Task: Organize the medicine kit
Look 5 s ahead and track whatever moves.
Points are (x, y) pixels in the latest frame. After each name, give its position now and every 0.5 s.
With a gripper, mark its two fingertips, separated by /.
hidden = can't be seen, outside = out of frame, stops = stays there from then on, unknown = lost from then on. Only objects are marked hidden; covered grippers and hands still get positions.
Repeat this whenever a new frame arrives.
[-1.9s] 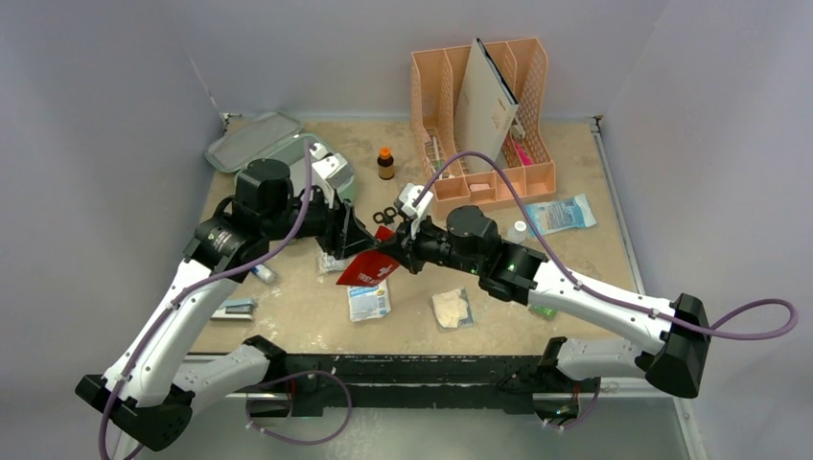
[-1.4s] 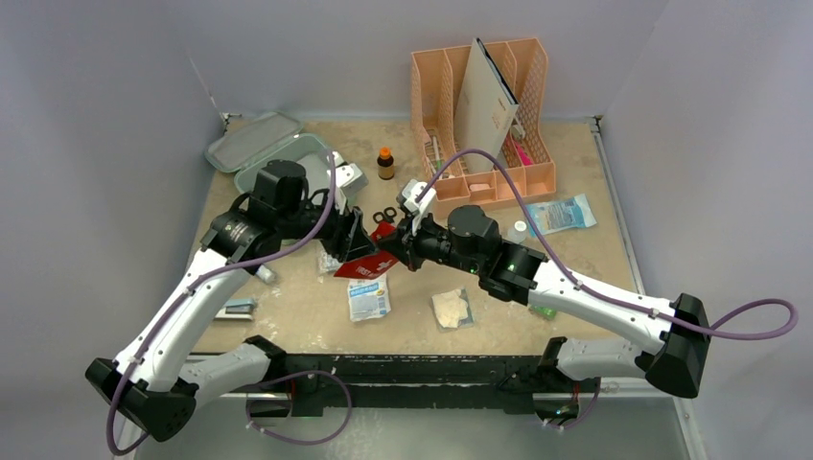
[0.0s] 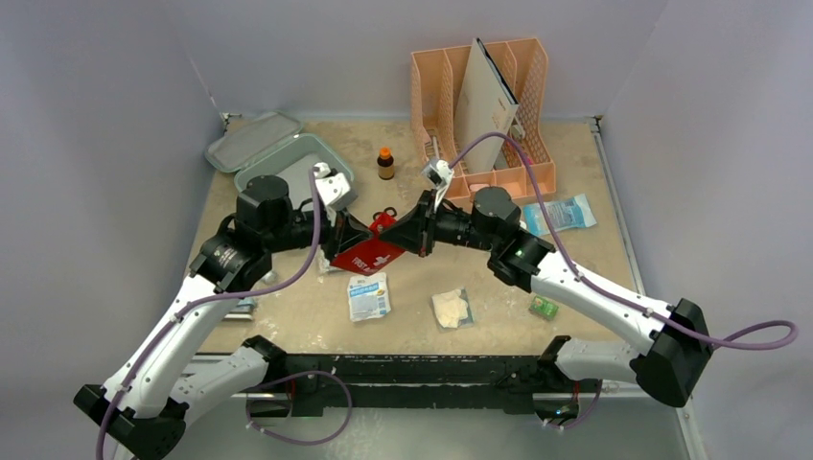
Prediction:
red first aid pouch: (370, 248) (372, 250) (373, 251) (373, 250) (377, 250) (389, 273) (388, 260) (383, 249) (390, 249) (400, 257) (399, 256)
robot's left gripper: (371, 229)/(372, 231) (368, 221)/(377, 232) (374, 204)/(386, 210) (384, 213)/(388, 215) (386, 221)/(387, 221) (384, 231)/(385, 232) (373, 224)/(383, 239) (371, 229)/(381, 245) (381, 240)/(382, 241) (388, 252)/(388, 253) (388, 246)/(388, 248)
robot's right gripper: (380, 233)/(381, 233) (382, 230)/(382, 230) (382, 232)/(382, 232) (380, 231)/(380, 231) (381, 238)/(381, 238) (391, 258)/(391, 258) (390, 244)/(390, 244) (387, 231)/(387, 231) (399, 240)/(408, 221) (404, 240)/(413, 219) (399, 245)/(404, 233)

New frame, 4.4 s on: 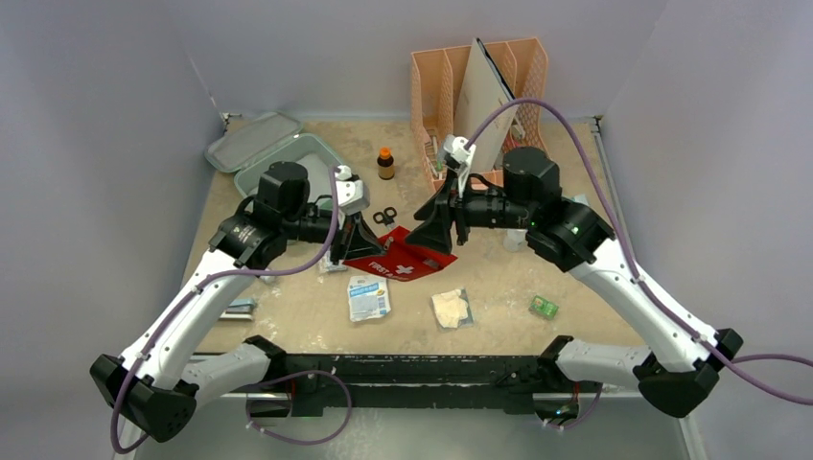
red first aid pouch: (400, 257) (400, 256) (399, 255) (388, 236) (378, 213) (375, 200) (373, 193) (371, 191) (369, 193) stops
robot's left gripper: (387, 249)/(387, 250) (389, 249)/(389, 251) (388, 239)/(388, 240) (385, 235)/(386, 237) (369, 207)/(370, 209) (362, 194)/(363, 195) (359, 189)/(360, 191) (354, 187)/(356, 189) (352, 188)/(353, 189) (350, 189)/(352, 190) (352, 195)/(354, 197)
robot's right gripper: (406, 236)/(414, 215) (402, 241)/(405, 230) (395, 243)/(399, 232) (394, 233)/(396, 228) (409, 207)/(418, 196) (363, 213)/(371, 198) (346, 209)/(353, 195) (352, 189)/(361, 178) (356, 186)/(361, 180) (352, 199)/(361, 190) (373, 181)/(381, 174)

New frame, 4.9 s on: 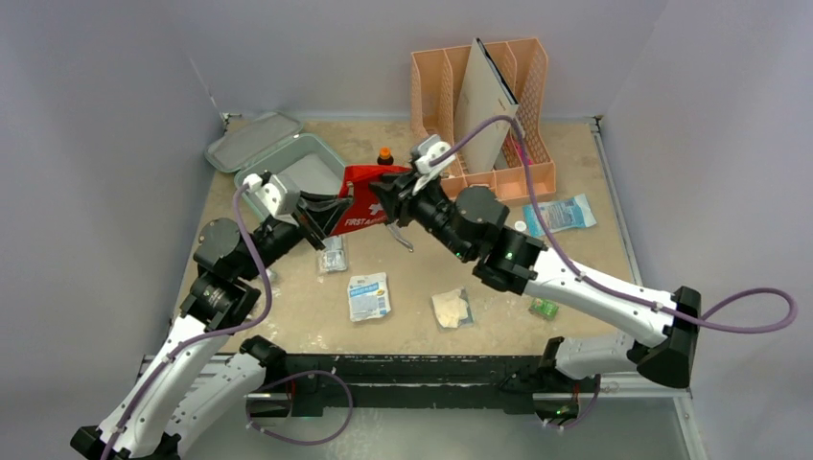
red first aid pouch: (368, 198) (369, 201) (370, 204) (367, 206) (364, 211) (365, 222) (374, 230) (372, 236) (367, 240) (361, 244) (359, 245)
robot's left gripper: (352, 195)/(354, 196) (354, 198)/(355, 199) (356, 200)/(357, 201) (357, 201)/(358, 203) (356, 203)/(357, 205) (357, 207)/(358, 209) (352, 204)/(362, 214) (358, 193)/(372, 196) (367, 193)/(379, 194) (374, 198)/(375, 199) (373, 205)/(375, 205)
robot's right gripper: (368, 183)/(377, 176) (366, 195)/(375, 187) (353, 207)/(361, 199) (351, 203)/(356, 199) (354, 203)/(354, 203) (369, 210)/(369, 210) (376, 209)/(376, 209) (370, 212)/(370, 212) (366, 211)/(366, 211) (365, 216)/(365, 216) (368, 226)/(368, 226)

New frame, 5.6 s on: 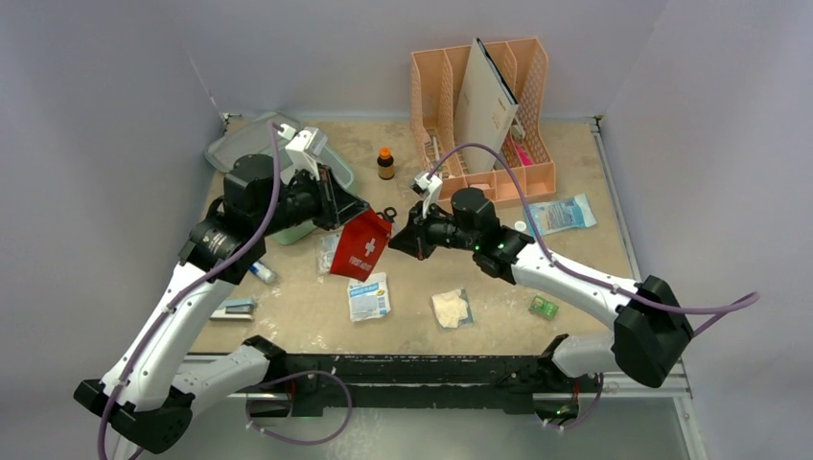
red first aid pouch: (361, 245) (363, 246) (364, 260) (371, 272) (377, 275) (376, 269) (360, 230) (321, 163) (286, 148) (298, 167) (301, 174)
robot's left gripper: (367, 203)/(368, 203) (367, 198)/(369, 198) (378, 224)/(379, 225) (388, 242)/(388, 243) (374, 236)/(381, 251) (365, 260)/(366, 263) (358, 225)/(359, 226) (312, 157)/(314, 156) (275, 143)/(276, 142) (286, 161)/(287, 160) (282, 177)/(287, 171)
robot's right gripper: (390, 242)/(390, 242) (397, 240)/(397, 240) (402, 254)/(415, 233) (392, 263)/(394, 240) (395, 263)/(395, 263) (398, 261)/(398, 260) (408, 251)/(424, 223) (416, 245)/(437, 226) (427, 247)/(451, 230) stops

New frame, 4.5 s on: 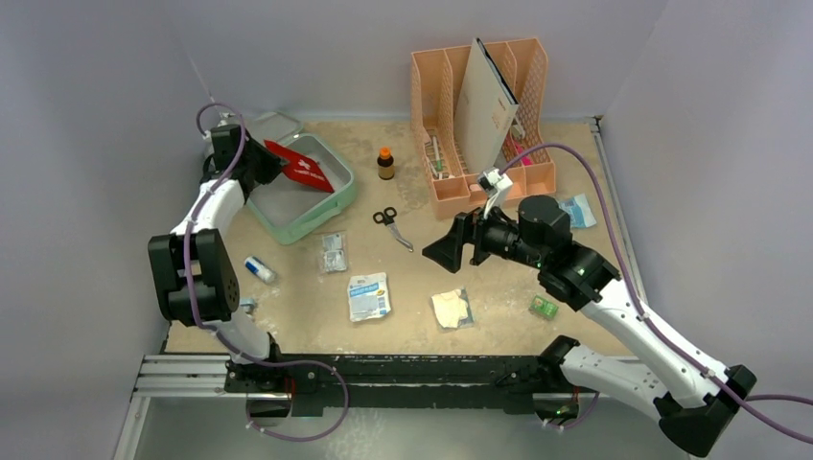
red first aid pouch: (299, 168) (301, 174) (302, 180) stops
robot's left gripper: (286, 162)/(287, 161) (282, 178)/(287, 171) (280, 184)/(281, 183) (278, 196)/(279, 195) (272, 192)/(273, 192) (276, 196)/(279, 193) (280, 195)/(281, 193) (280, 192)/(281, 191) (279, 195)/(284, 190) (274, 196)/(284, 185) (267, 200)/(280, 186)
robot's right gripper: (424, 249)/(449, 233) (426, 249)/(451, 231) (426, 249)/(451, 230) (426, 247)/(452, 226) (429, 244)/(456, 222) (431, 240)/(458, 218) stops

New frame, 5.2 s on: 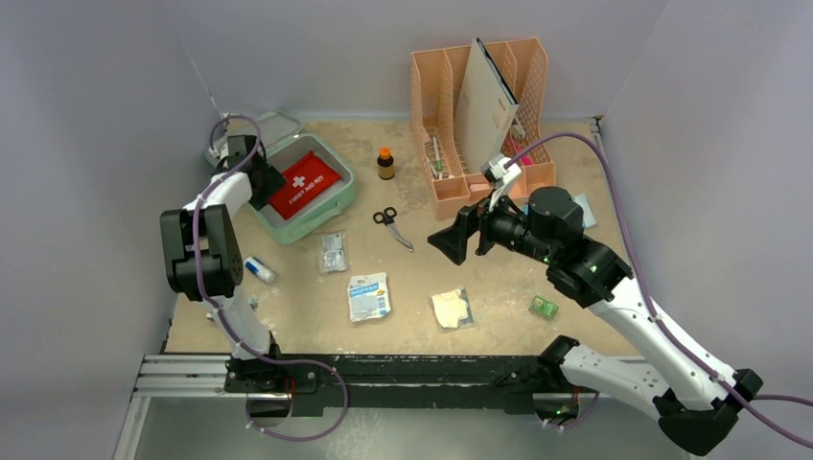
black-handled scissors: (393, 227) (393, 227) (393, 227) (393, 227) (393, 227) (393, 227) (393, 227) (393, 226) (388, 229) (402, 241) (408, 248)
robot's left gripper: (268, 200)/(282, 186) (275, 196)/(287, 185) (282, 193)/(293, 183) (287, 171)/(306, 158) (315, 199)/(341, 194) (306, 243)/(336, 240) (301, 242)/(331, 242) (298, 243)/(329, 243) stops
robot's right gripper: (429, 235)/(457, 213) (426, 234)/(453, 213) (425, 232)/(452, 210) (432, 229)/(466, 219) (433, 235)/(459, 229) (399, 226)/(410, 223) (389, 228)/(400, 224) (389, 232)/(398, 228) (389, 236)/(393, 234) (404, 249)/(407, 247) (407, 259)/(418, 254)

